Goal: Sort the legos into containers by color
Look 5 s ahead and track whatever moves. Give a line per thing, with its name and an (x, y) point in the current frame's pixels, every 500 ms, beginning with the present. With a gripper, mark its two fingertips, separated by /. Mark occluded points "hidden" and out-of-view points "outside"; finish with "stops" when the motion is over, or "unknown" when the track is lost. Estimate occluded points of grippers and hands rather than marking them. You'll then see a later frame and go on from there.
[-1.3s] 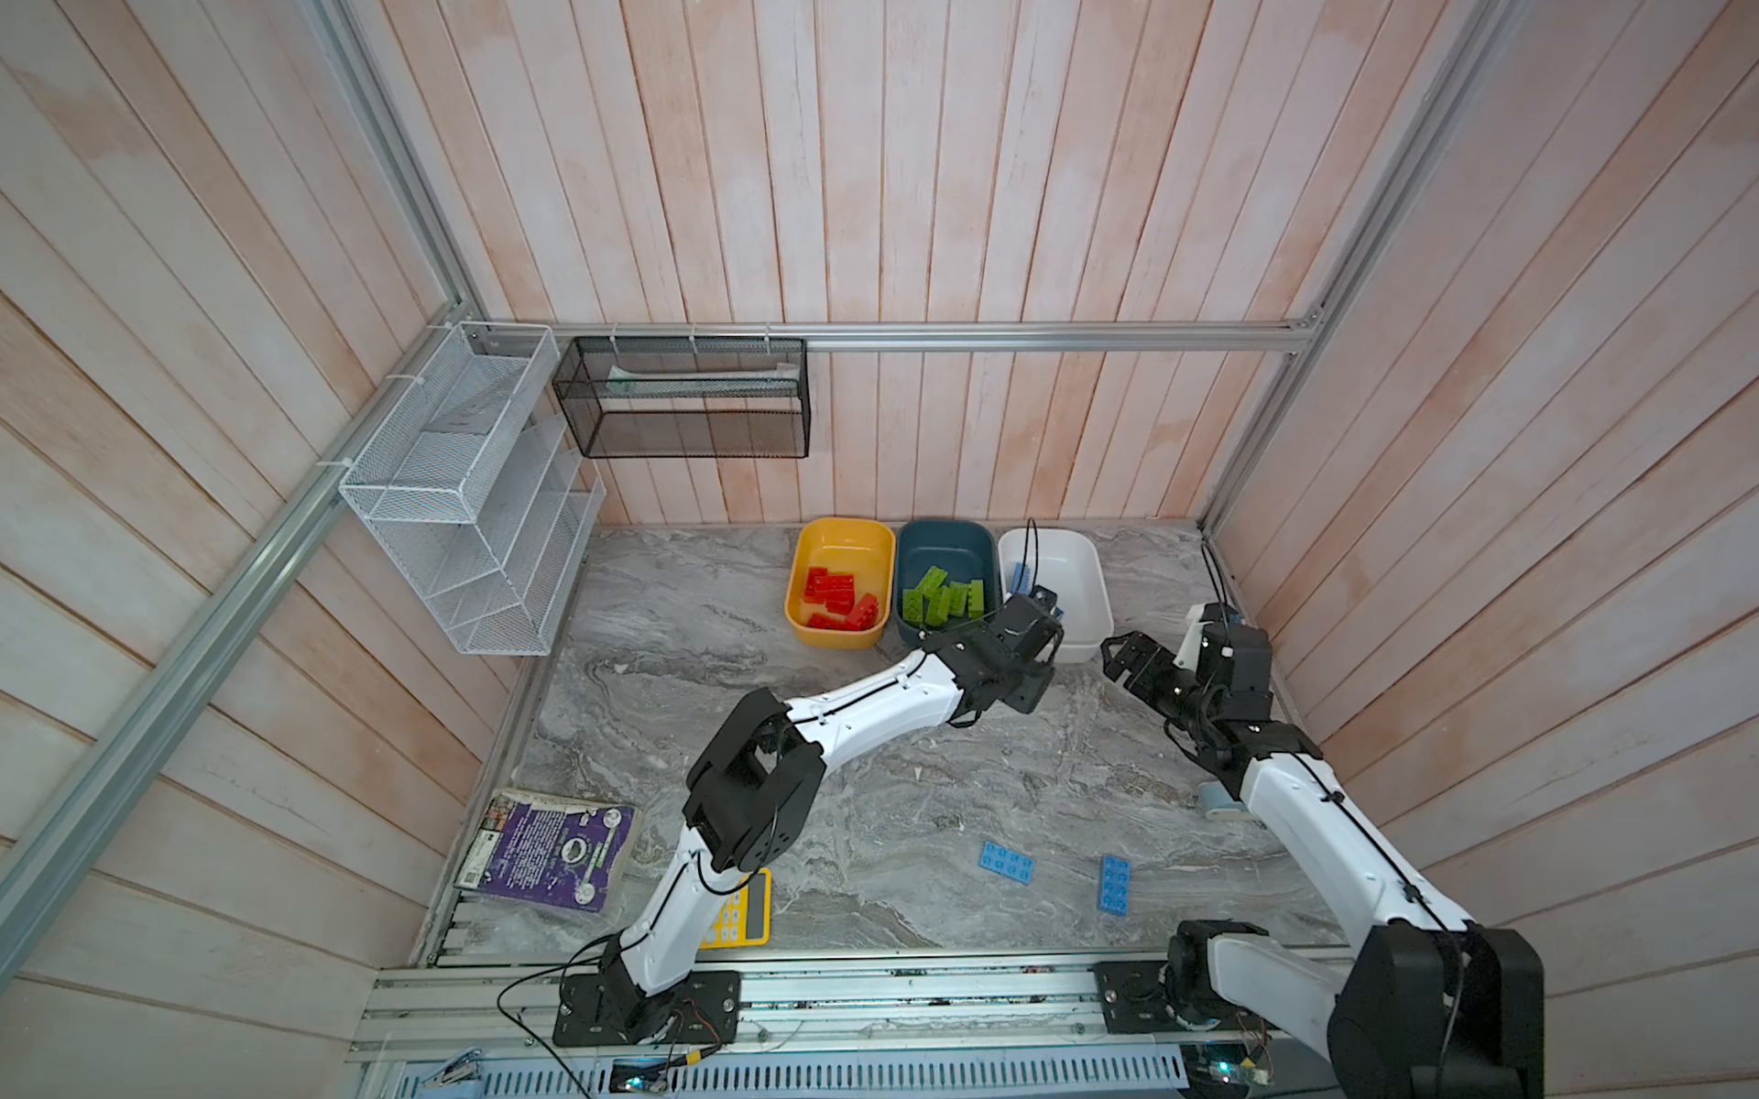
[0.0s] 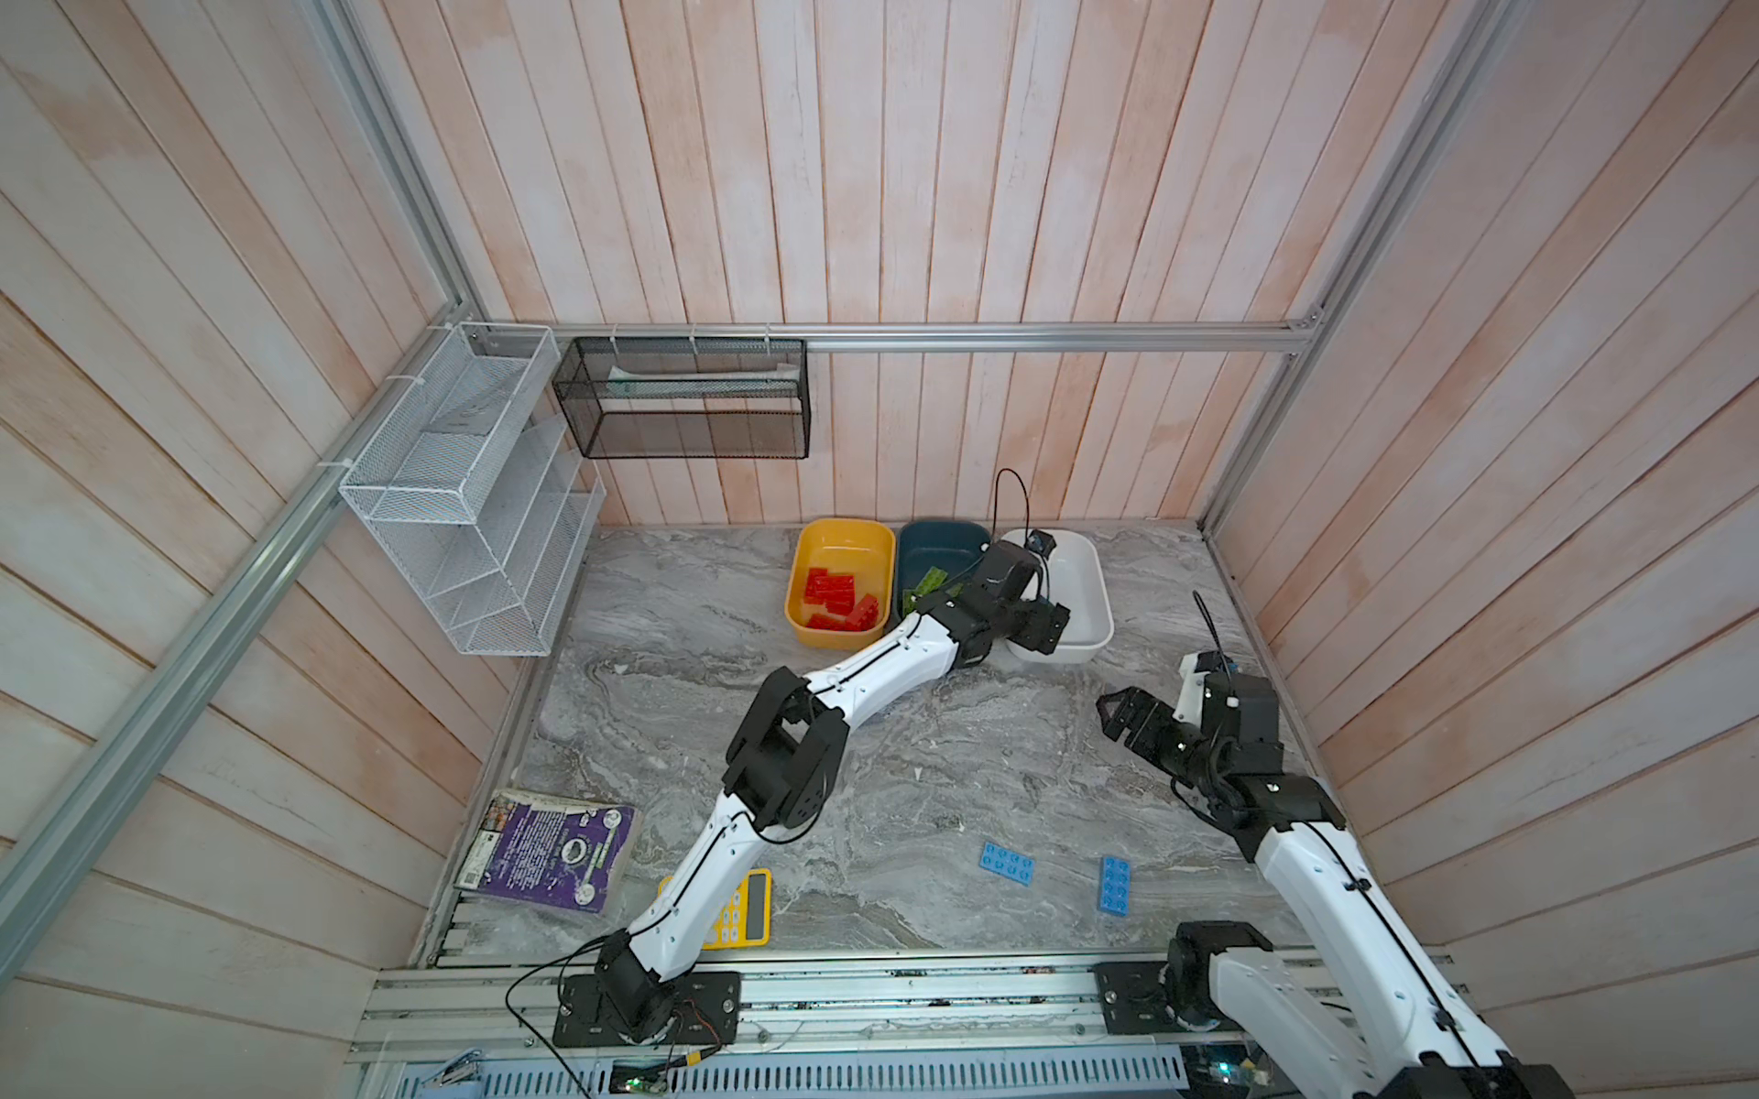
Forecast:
blue lego brick: (1113, 885) (1113, 885) (1113, 885) (1103, 887) (1088, 862) (1069, 770) (1047, 627) (1046, 574) (1061, 580) stops
robot's left gripper: (1017, 595)/(1066, 618) (941, 605)/(998, 625) (886, 697)/(941, 713) (877, 714)/(931, 729) (870, 720)/(924, 735) (854, 736)/(909, 753) (850, 765)/(906, 784) (873, 793)/(928, 820) (906, 803)/(963, 835) (954, 828)/(1016, 863) (977, 845)/(1036, 880)
robot's right gripper: (1101, 701)/(1150, 733) (1082, 777)/(1147, 810) (1085, 815)/(1147, 848) (1076, 849)/(1124, 872) (1084, 858)/(1106, 868) (1046, 723)/(1067, 731) (1036, 549)/(1055, 557) (1043, 550)/(1060, 559) (1039, 545)/(1079, 562) (1065, 550)/(1121, 574) (1073, 573)/(1130, 593)

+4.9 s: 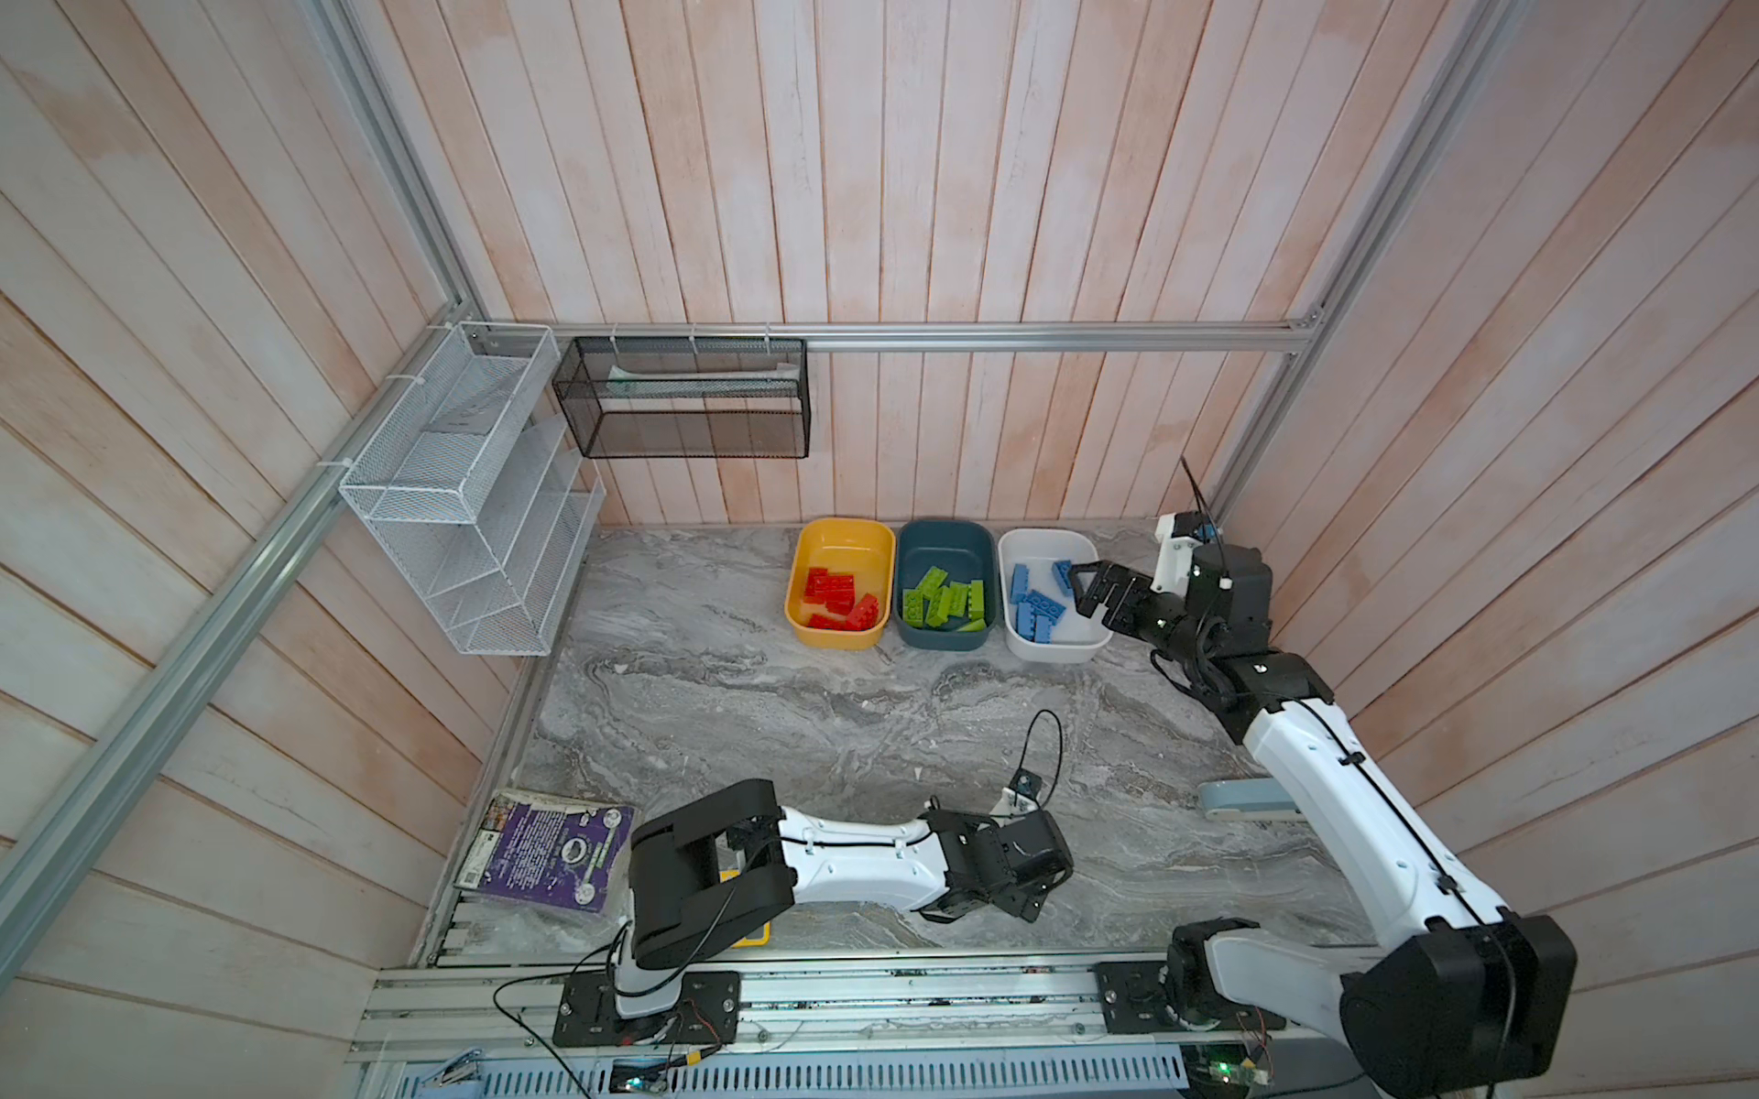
robot's left gripper: (976, 843)/(1037, 879) (991, 846)/(1034, 871) (990, 843)/(1031, 866) (964, 777)/(1004, 795) (966, 670)/(1006, 681) (1024, 597)/(1061, 606) (1017, 587)/(1063, 600) (942, 591)/(1003, 607) (683, 667)/(756, 649) (633, 689)/(702, 671) (637, 667)/(705, 658)
robot's right gripper: (1072, 571)/(1129, 591) (1074, 580)/(1131, 600) (1077, 582)/(1134, 601) (1080, 581)/(1137, 601) (1092, 575)/(1148, 595) (1119, 550)/(1171, 564) (1109, 563)/(1162, 577) (1116, 585)/(1178, 604) (1099, 673)/(1168, 682) (1106, 685)/(1177, 693) (1113, 681)/(1187, 689)

